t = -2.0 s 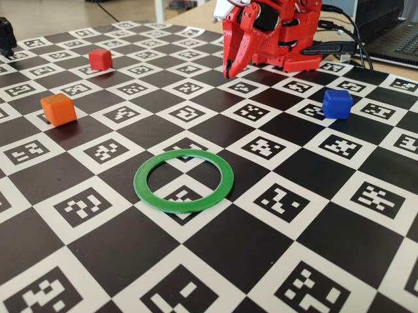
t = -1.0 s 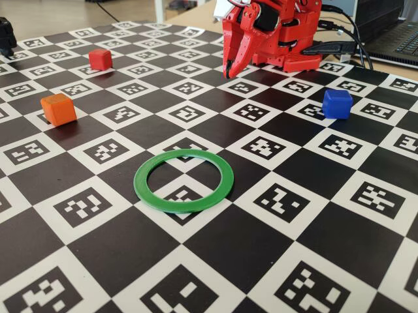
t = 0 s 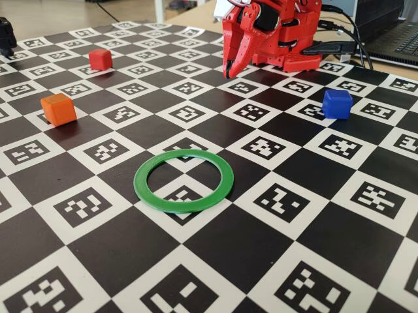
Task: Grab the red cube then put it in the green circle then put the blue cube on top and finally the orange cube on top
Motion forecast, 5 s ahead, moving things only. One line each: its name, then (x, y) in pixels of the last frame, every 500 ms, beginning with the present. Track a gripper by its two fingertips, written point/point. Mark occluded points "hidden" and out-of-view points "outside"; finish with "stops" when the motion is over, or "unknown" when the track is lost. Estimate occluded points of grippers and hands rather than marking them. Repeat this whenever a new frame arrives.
red robot gripper: (231, 77)/(226, 77) (231, 77)/(226, 77) (231, 77)/(226, 77) (232, 78)/(227, 78) (235, 72)/(230, 72) outside outside outside (69, 14)/(112, 24) (73, 41)/(114, 50) (80, 53)/(115, 60)

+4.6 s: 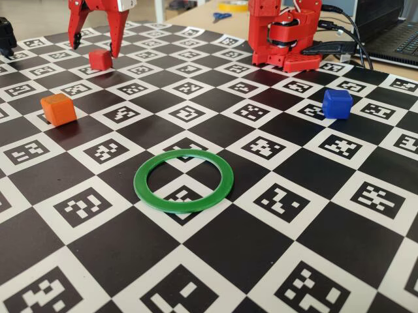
red cube: (101, 60) (101, 60) (101, 60) (101, 61) hidden hidden hidden (201, 27) (202, 79) (201, 134) (193, 153)
red robot gripper: (74, 48)/(115, 57) (81, 54)/(115, 61) (88, 60)/(115, 65) (93, 65)/(116, 68) outside outside outside (179, 44)/(208, 36) (181, 97)/(209, 85) (180, 153)/(209, 137) (172, 173)/(201, 155)

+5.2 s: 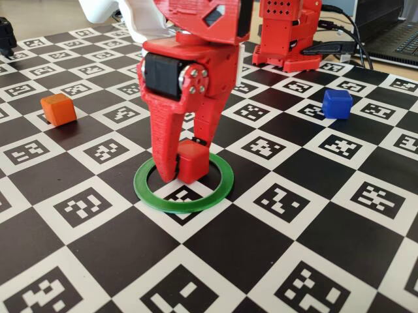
red cube: (189, 161) (184, 160) (185, 161) (178, 168) stops
red robot gripper: (168, 181)/(198, 162) (163, 179)/(193, 160) (163, 181)/(194, 162) (140, 179)/(193, 155) (126, 174)/(196, 152) (120, 156)/(197, 140) (105, 71)/(187, 72) (150, 39)/(215, 44) (208, 21)/(252, 25) (299, 10)/(308, 15) (347, 33)/(337, 35)

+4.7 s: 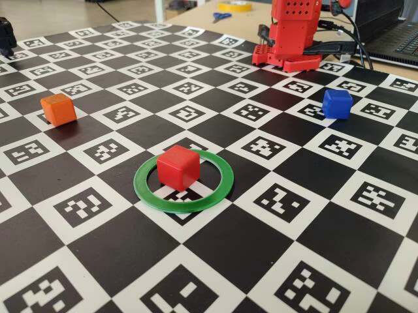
blue cube: (337, 104) (337, 104) (337, 104) (337, 104) (337, 104) (336, 101) (333, 85) (330, 69) (316, 55) (283, 63) (242, 85)
red robot gripper: (344, 7)/(335, 14) (350, 50)/(338, 49) (355, 94)/(341, 83) (354, 118)/(340, 103) (350, 118)/(338, 104) (343, 114)/(334, 102) (338, 97)/(331, 86) (332, 80)/(328, 70) (313, 65)/(317, 56) (272, 73)/(293, 63) (226, 95)/(256, 84)

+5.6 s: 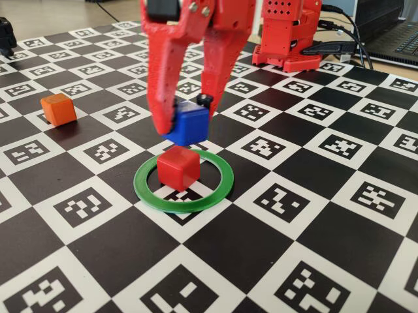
blue cube: (185, 123) (172, 134) (174, 136) (181, 139) stops
red robot gripper: (165, 134)/(203, 121) (152, 143)/(189, 130) (153, 146)/(192, 133) (162, 149)/(199, 134) (162, 150)/(200, 135) (151, 151)/(200, 135) (144, 150)/(201, 135) (140, 130)/(204, 121) (130, 59)/(197, 68) (95, 15)/(158, 31) (40, 5)/(100, 19)

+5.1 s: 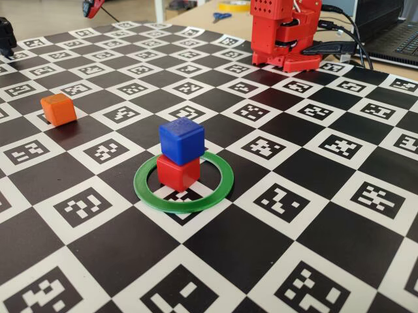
orange cube: (59, 110) (59, 110) (59, 110) (59, 110) (59, 110) (59, 110) (63, 108) (86, 86) (122, 51) (161, 29) (187, 25)
red robot gripper: (29, 3)/(88, 17) (13, 42)/(75, 52) (15, 83)/(75, 86) (20, 108)/(77, 106) (27, 115)/(76, 112) (37, 118)/(75, 113) (44, 117)/(78, 112) (68, 96)/(100, 91) (103, 62)/(136, 58) (141, 40)/(175, 36) (168, 38)/(202, 34)

